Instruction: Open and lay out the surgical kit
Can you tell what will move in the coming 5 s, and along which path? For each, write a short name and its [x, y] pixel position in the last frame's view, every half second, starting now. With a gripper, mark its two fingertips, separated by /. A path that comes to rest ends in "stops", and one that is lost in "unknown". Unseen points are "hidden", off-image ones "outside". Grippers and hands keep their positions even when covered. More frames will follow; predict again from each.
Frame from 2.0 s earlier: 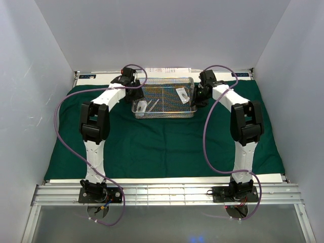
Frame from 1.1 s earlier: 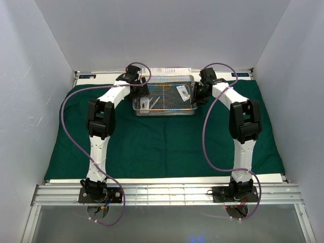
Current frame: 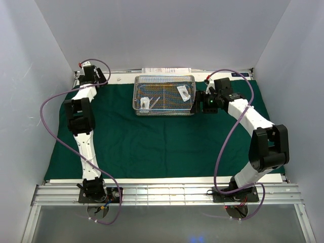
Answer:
robot's left gripper: [90, 88]/[103, 82] [93, 87]/[104, 80] [94, 86]/[106, 79] [87, 90]/[99, 83] [87, 93]/[99, 83] [97, 106]/[109, 96] [98, 107]/[110, 98] stops
robot's right gripper: [191, 111]/[202, 111] [191, 110]/[203, 110] [191, 110]/[202, 110] [195, 106]/[207, 106] [232, 98]/[242, 101] [234, 96]/[243, 98] [232, 98]/[242, 99] [234, 99]/[237, 99] [236, 99]/[236, 100] [240, 99]/[241, 99] [238, 97]/[248, 100]

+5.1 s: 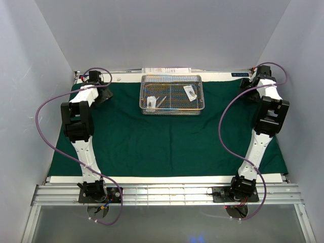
robot's left gripper: [96, 108]/[108, 99] [85, 110]/[96, 101] [77, 112]/[87, 102] [75, 112]/[86, 103] [77, 104]/[89, 95] [82, 96]/[95, 88] [83, 101]/[95, 94] [81, 102]/[94, 95] [78, 103]/[90, 95] [74, 104]/[86, 96] [73, 104]/[85, 96]
robot's right gripper: [237, 98]/[248, 101] [237, 101]/[249, 107] [232, 113]/[244, 120] [221, 115]/[234, 119] [169, 132]/[178, 125] [149, 159]/[152, 149] [147, 165]/[149, 156] [147, 163]/[147, 161] [146, 162]/[146, 161] stops

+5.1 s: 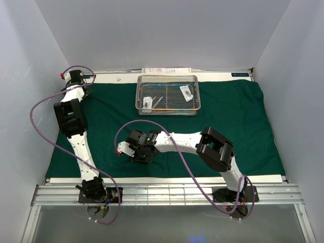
robot's left gripper: [73, 104]/[84, 95] [71, 104]/[82, 96] [68, 105]/[80, 97] [69, 106]/[80, 97] [73, 101]/[85, 91] [89, 96]/[102, 87] [95, 104]/[109, 95] [102, 111]/[117, 105] [112, 104]/[127, 100] [112, 108]/[127, 103] [111, 111]/[127, 106]
robot's right gripper: [144, 163]/[144, 162] [144, 163]/[144, 162] [143, 164]/[143, 162] [141, 167]/[142, 158] [147, 137]/[154, 123] [188, 108]/[204, 105] [205, 98]/[221, 100] [195, 90]/[205, 88] [195, 89]/[204, 88] [183, 95]/[189, 92] [183, 94]/[189, 90]

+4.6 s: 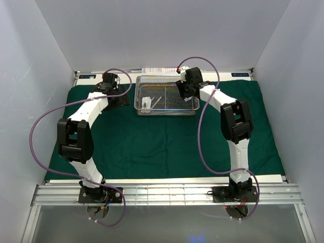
flat white packet: [185, 93] [185, 93] [183, 93] [183, 84] [194, 81] [218, 107] [229, 119] [230, 120] stops
robot's left gripper: [112, 110]/[127, 105] [111, 112]/[127, 107] [111, 113]/[126, 109] [110, 113]/[126, 109] [109, 113]/[124, 108] [106, 115]/[122, 110] [105, 117]/[121, 112] [104, 116]/[120, 111] [104, 116]/[120, 111] [114, 96]/[130, 91] [141, 95]/[153, 94]
robot's right gripper: [181, 95]/[187, 92] [182, 93]/[188, 90] [181, 94]/[183, 93] [180, 89]/[181, 88] [198, 79]/[200, 78] [227, 115]/[229, 115] [228, 121]/[231, 121] [226, 120]/[236, 117] [220, 115]/[232, 113] [201, 98]/[212, 97] [198, 104]/[209, 102]

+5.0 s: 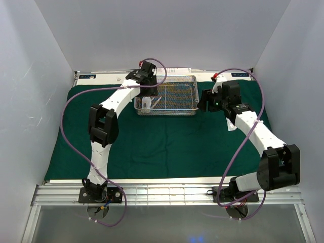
crinkled white packet: [146, 104] [146, 104] [146, 104] [148, 105] [150, 100] [157, 87] [161, 87] [163, 87] [163, 87] [163, 88] [163, 91]
robot's left gripper: [141, 96]/[153, 95] [142, 102]/[150, 101] [141, 103]/[149, 103] [145, 104]/[149, 104] [147, 100]/[150, 99] [156, 83]/[159, 82] [162, 85]/[164, 84] [162, 88]/[165, 87] stops
robot's right gripper: [198, 105]/[209, 103] [197, 111]/[208, 110] [197, 111]/[208, 109] [197, 111]/[208, 110] [195, 108]/[205, 106] [175, 98]/[182, 98] [167, 91]/[172, 93] [164, 91]/[166, 91] stops

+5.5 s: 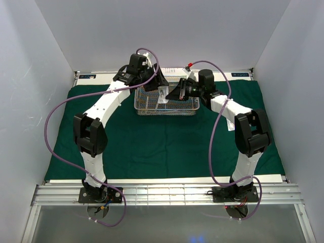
crinkled white packet: [163, 95] [193, 102] [212, 119] [211, 123] [213, 123] stops
robot's left gripper: [159, 89]/[169, 84] [142, 88]/[156, 83] [122, 99]/[137, 94] [122, 99]/[137, 94] [122, 99]/[137, 94] [122, 99]/[137, 94] [123, 100]/[138, 94] [137, 90]/[151, 88] [143, 100]/[152, 100] [144, 104]/[151, 104] [147, 104]/[149, 104]
robot's right gripper: [166, 97]/[166, 97] [198, 107]/[198, 107] [213, 123]/[213, 124] [213, 127]/[214, 127] [217, 127]/[218, 128] [218, 126]/[219, 127] [217, 125]/[224, 127] [218, 106]/[229, 107] [210, 112]/[221, 113] stops

